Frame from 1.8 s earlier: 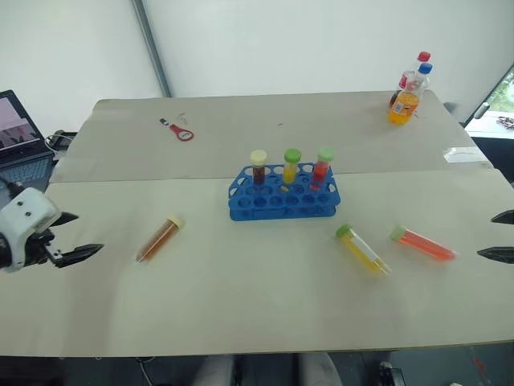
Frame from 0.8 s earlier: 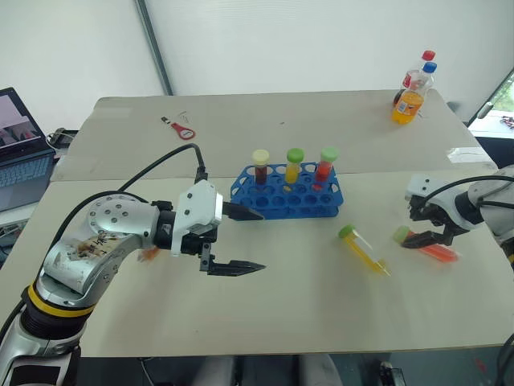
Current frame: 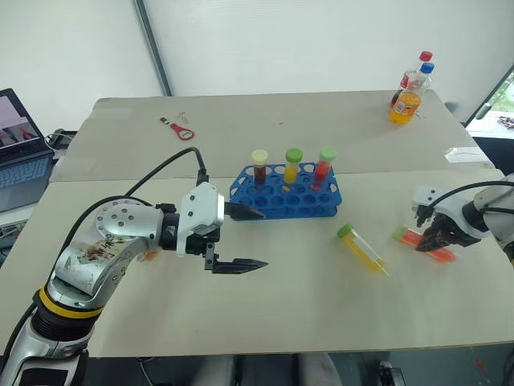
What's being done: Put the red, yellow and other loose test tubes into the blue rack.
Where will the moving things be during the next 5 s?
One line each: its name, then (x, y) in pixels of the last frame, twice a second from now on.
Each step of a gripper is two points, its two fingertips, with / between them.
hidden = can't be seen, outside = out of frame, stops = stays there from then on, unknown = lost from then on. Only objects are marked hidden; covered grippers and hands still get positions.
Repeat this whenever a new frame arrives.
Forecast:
red test tube with green cap: (425, 244) (368, 188) (340, 178) (325, 175) (324, 183) (328, 190) (330, 190) (330, 190) (328, 190) hidden hidden
yellow test tube with green cap: (364, 250) (366, 251) (365, 250) (361, 250) (358, 249) (361, 249) (363, 250) (364, 250) (325, 239) (297, 201) (292, 173)
left gripper: (268, 264)/(266, 216) (248, 241)/(237, 199) (257, 235)/(245, 193) (261, 233)/(249, 191) (261, 229)/(248, 188) (262, 240)/(251, 197) (258, 276)/(258, 227) (259, 289)/(263, 239) (253, 266)/(250, 219) (246, 244)/(236, 202) (246, 237)/(234, 197)
right gripper: (415, 249)/(423, 232) (358, 194)/(366, 182) (330, 180)/(342, 173) (317, 175)/(331, 170) (313, 183)/(338, 174) (324, 210)/(353, 192) (334, 240)/(358, 219) (344, 250)/(361, 233) (311, 238)/(324, 226) (285, 198)/(302, 191) (281, 166)/(301, 163)

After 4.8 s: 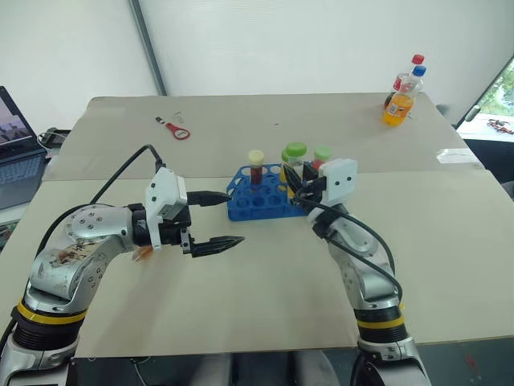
red test tube with green cap: hidden hidden hidden (320, 187) (320, 187) (323, 187) (323, 187) (327, 188) (329, 188) (332, 189) (337, 189)
yellow test tube with green cap: (295, 172) (287, 175) (286, 182) (287, 189) (287, 189) (290, 189) (290, 189) (294, 189) (296, 189) (299, 189) (304, 189)
brown test tube with cream cap: (156, 239) (152, 242) (152, 242) (152, 242) (152, 242) (153, 240) (153, 240) (157, 237) (212, 189) (254, 166) (266, 176)
left gripper: (245, 238)/(232, 198) (248, 236)/(236, 195) (248, 233)/(235, 193) (234, 229)/(218, 191) (176, 228)/(156, 199) (168, 231)/(148, 209) (169, 243)/(150, 221) (168, 242)/(154, 223) (221, 193)/(211, 180) (264, 169)/(253, 159) (277, 177)/(263, 168)
right gripper: (284, 165)/(304, 162) (277, 167)/(296, 164) (272, 174)/(298, 167) (271, 189)/(304, 175) (283, 229)/(303, 197) (266, 260)/(273, 216) (263, 265)/(270, 221) (274, 266)/(281, 223) (295, 261)/(306, 221) (305, 256)/(322, 220) (307, 254)/(328, 221)

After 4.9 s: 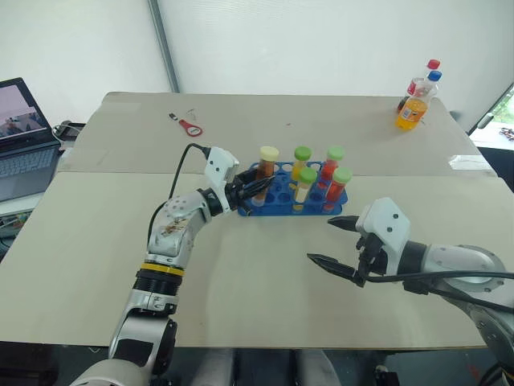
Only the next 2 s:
brown test tube with cream cap: (264, 176) (273, 175) (277, 175) (273, 182) (268, 189)
left gripper: (275, 177)/(261, 168) (284, 177)/(270, 168) (288, 177)/(271, 170) (258, 192)/(241, 176) (221, 210)/(203, 181)
right gripper: (307, 255)/(327, 221) (310, 252)/(333, 220) (310, 251)/(334, 220) (325, 237)/(350, 206) (345, 221)/(370, 188)

